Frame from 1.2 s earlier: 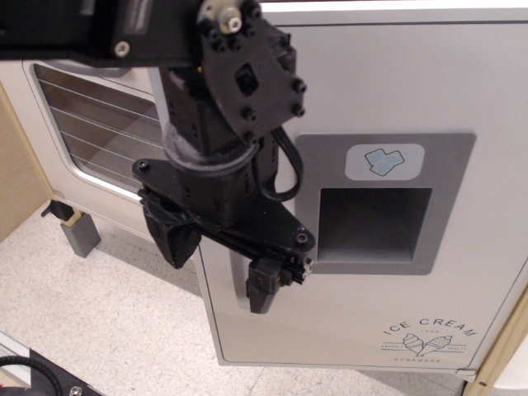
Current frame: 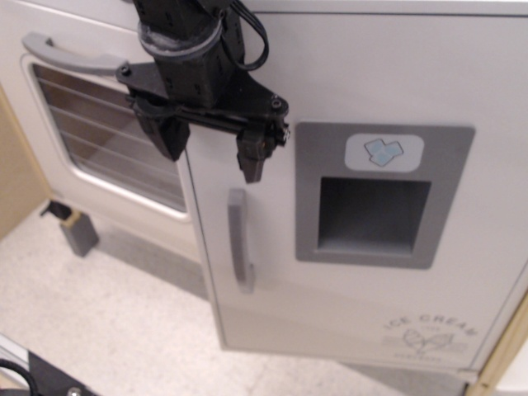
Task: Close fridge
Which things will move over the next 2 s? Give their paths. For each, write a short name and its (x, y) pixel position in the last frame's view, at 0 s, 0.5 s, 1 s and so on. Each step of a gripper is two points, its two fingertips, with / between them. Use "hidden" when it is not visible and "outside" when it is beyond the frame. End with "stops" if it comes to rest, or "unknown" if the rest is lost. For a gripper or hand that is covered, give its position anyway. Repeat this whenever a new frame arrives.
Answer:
white toy fridge door: (361, 174) (368, 166) (375, 160) (377, 157) (378, 157)
black robot gripper: (174, 159)/(252, 181) (203, 133)/(278, 151) (228, 104)/(299, 119) (226, 100)/(296, 115) (219, 107)/(289, 124)

